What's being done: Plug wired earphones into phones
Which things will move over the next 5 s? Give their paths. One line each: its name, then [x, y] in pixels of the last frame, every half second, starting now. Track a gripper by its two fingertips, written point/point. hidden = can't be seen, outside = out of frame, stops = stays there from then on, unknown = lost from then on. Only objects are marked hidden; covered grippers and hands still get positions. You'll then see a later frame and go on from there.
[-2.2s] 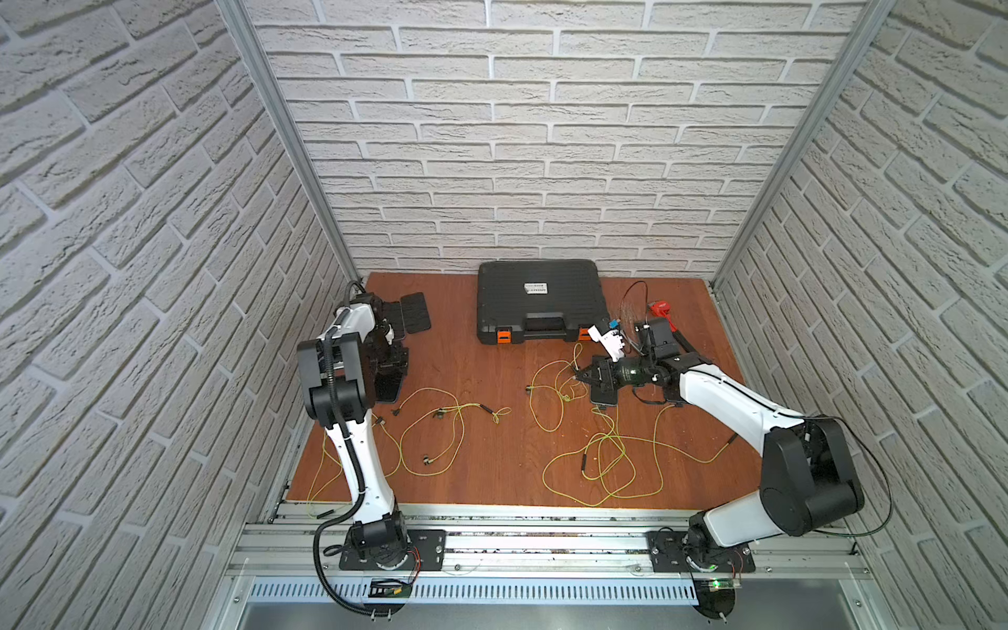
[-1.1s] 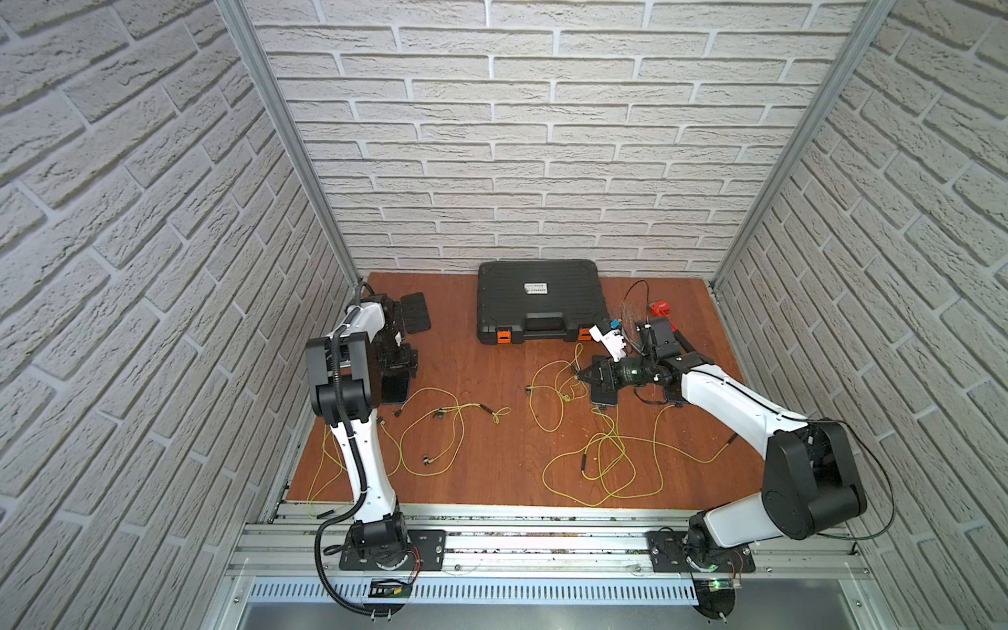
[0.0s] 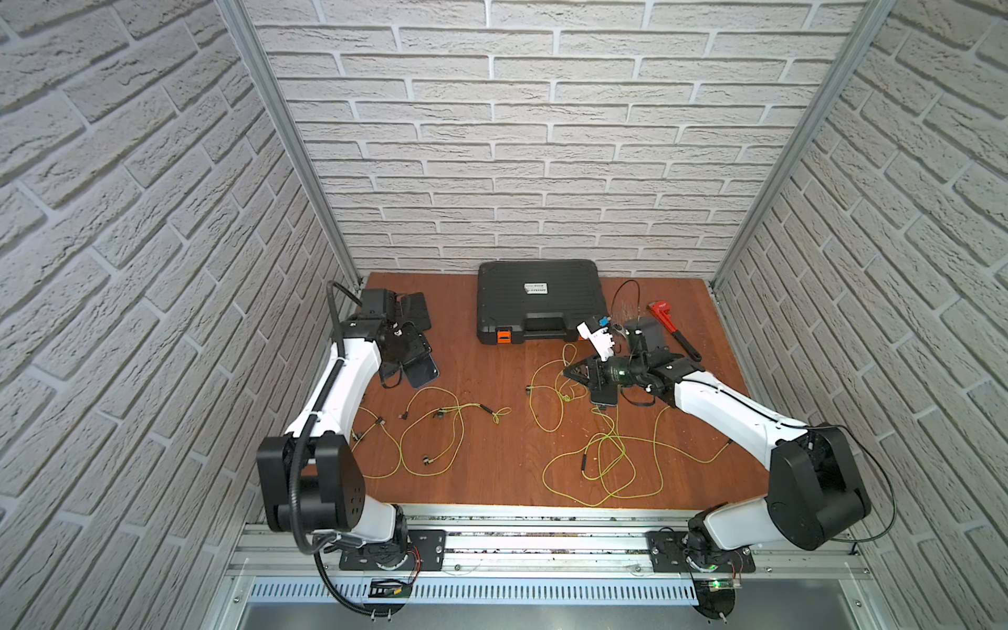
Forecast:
black smartphone: [417, 365] [487, 342] [494, 341] [501, 341] stops
robot's left gripper: [403, 364]/[428, 348] [477, 351]/[487, 326] [501, 357]/[505, 329] stops
robot's right gripper: [564, 373]/[565, 372] [538, 376]/[539, 375] [533, 352]/[535, 351] stops

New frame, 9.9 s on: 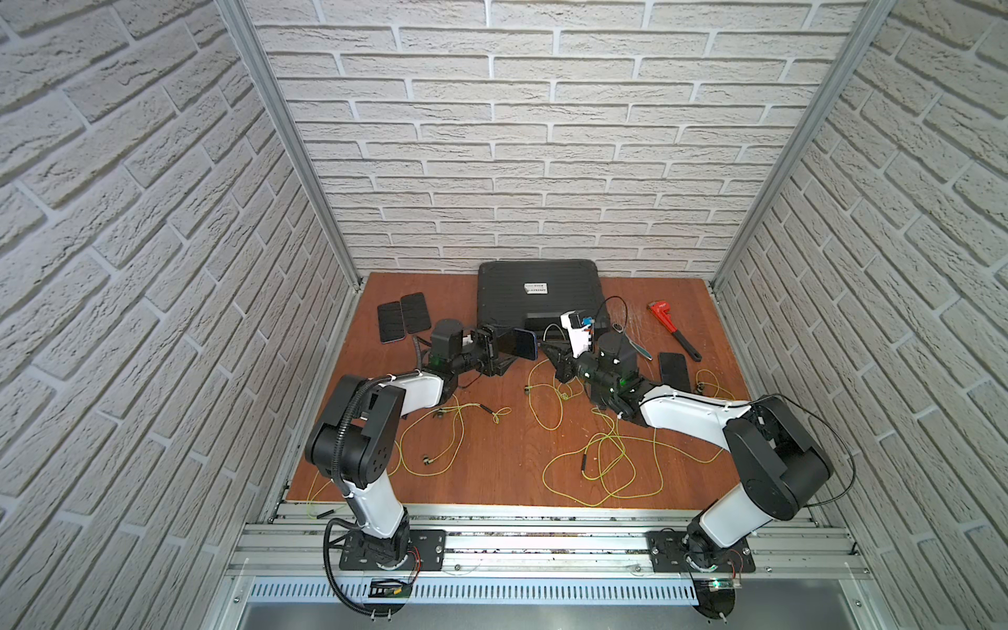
black smartphone: [515, 342] [515, 342] [515, 342] [515, 342] [510, 351] [507, 380] [504, 397] [512, 397] stops
robot's left gripper: [517, 355]/[514, 329] [517, 355]/[514, 329] [516, 354]/[513, 328] [516, 355]/[513, 329] [502, 361]/[507, 335] [497, 385]/[517, 367] [493, 399]/[518, 388] [500, 399]/[525, 390] [501, 401]/[525, 391] [499, 392]/[532, 377] [424, 394]/[449, 376]
robot's right gripper: [541, 346]/[543, 345] [540, 345]/[541, 345] [539, 346]/[540, 346] [537, 347]/[539, 346] [538, 364]/[558, 353] [569, 369]/[591, 360] [576, 375]/[598, 368] [577, 374]/[599, 367] [578, 374]/[600, 367] [579, 376]/[602, 369] [558, 381]/[581, 371]

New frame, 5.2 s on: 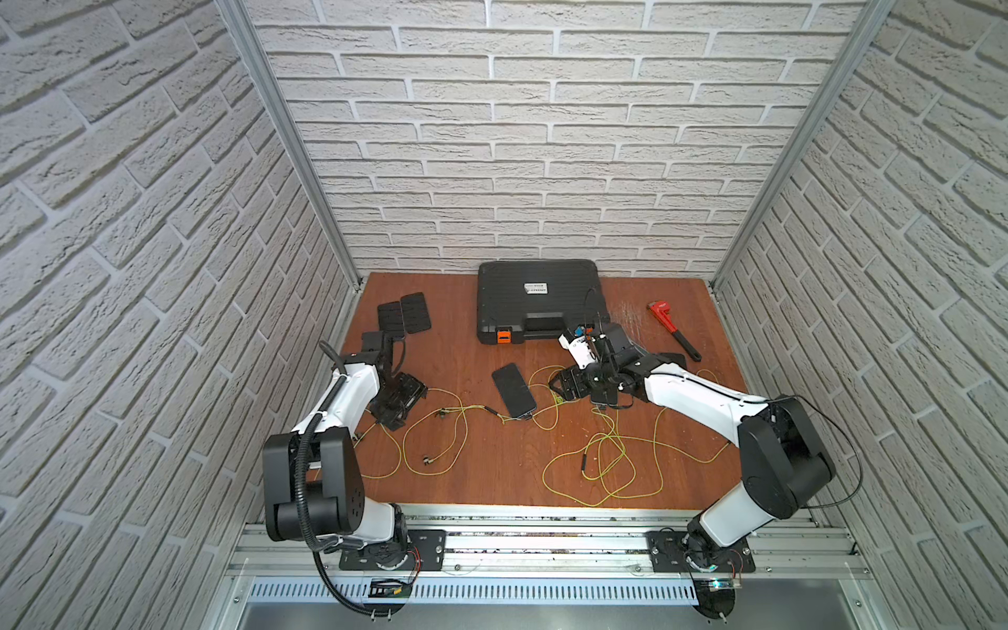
robot's left gripper: [405, 422]/[424, 398] [412, 412]/[422, 386] [429, 390]/[434, 374] [450, 383]/[450, 383] [446, 375]/[447, 374] [402, 394]/[414, 379] [378, 398]/[393, 375] [383, 396]/[400, 373] [424, 394]/[440, 373] [452, 400]/[471, 387] [467, 395]/[473, 392]
robot's right gripper: [550, 385]/[572, 375] [550, 389]/[571, 379] [550, 390]/[570, 380] [555, 391]/[574, 381] [546, 378]/[559, 372] [476, 385]/[489, 375] [458, 400]/[471, 388] [466, 392]/[467, 392] [479, 367]/[480, 367] [527, 386]/[540, 381] [553, 394]/[567, 389]

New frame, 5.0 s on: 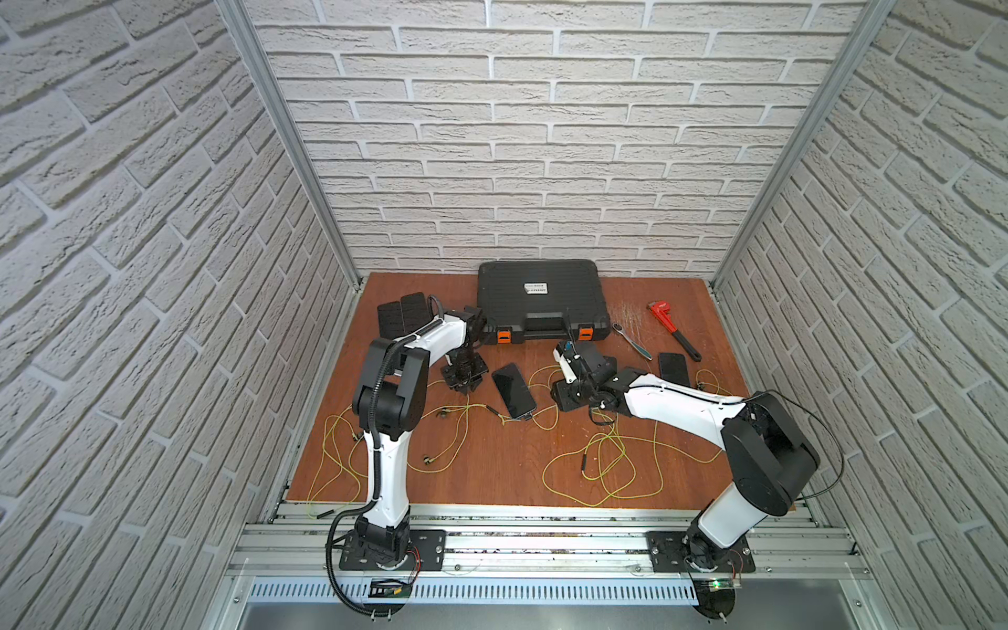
yellow wired earphones: [443, 422] [443, 422] [446, 417] [455, 406] [465, 400] [474, 394] stops
robot's left gripper: [467, 395]/[473, 392] [468, 394]/[468, 393] [463, 379]/[464, 379] [479, 349]/[480, 348] [499, 339]/[499, 339] [507, 331]/[508, 330] [508, 332]/[508, 332] [509, 332]/[509, 332] [509, 331]/[509, 330] [508, 330]/[509, 330] [501, 336]/[515, 322]
robot's right gripper: [553, 394]/[567, 389] [567, 384]/[582, 381] [563, 385]/[578, 382] [535, 377]/[549, 375] [527, 363]/[539, 357] [506, 348]/[516, 341] [489, 353]/[498, 345] [482, 345]/[491, 338] [483, 348]/[489, 344] [485, 348]/[488, 347] [485, 358]/[486, 358]

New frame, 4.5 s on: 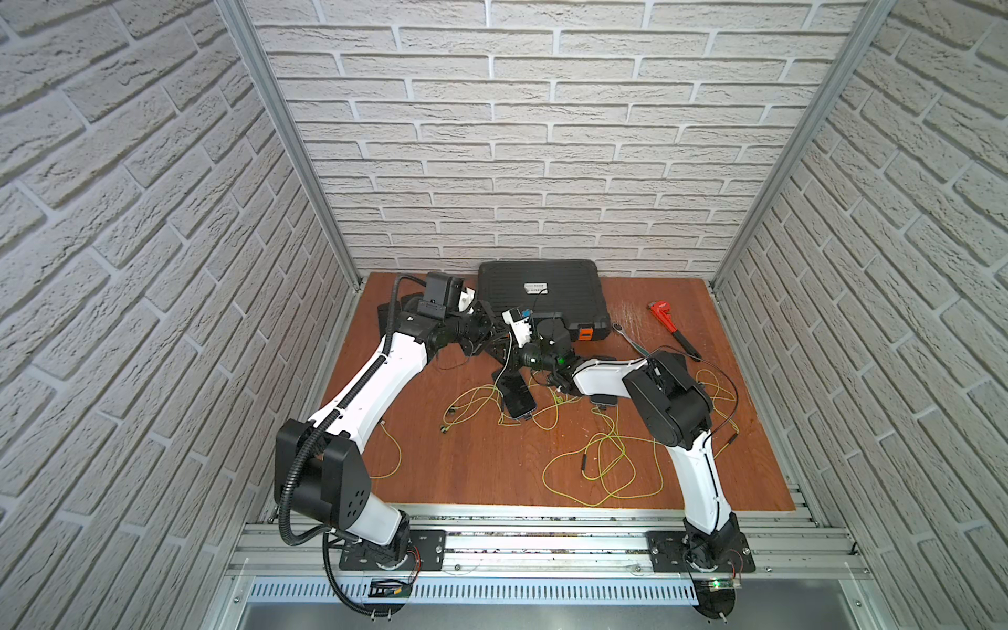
robot's left gripper: [508, 330]/[509, 330] [501, 336]/[515, 322] [484, 345]/[495, 334] [485, 345]/[496, 335] [477, 347]/[479, 346] [481, 338]/[482, 338] [486, 356]/[487, 356] stops
robot's right gripper: [485, 348]/[488, 347] [485, 358]/[486, 358] [483, 355]/[484, 355] [485, 357]/[485, 356] [486, 355]/[487, 355] [485, 360]/[488, 359] [493, 364]/[498, 361] [499, 368]/[503, 364] stops

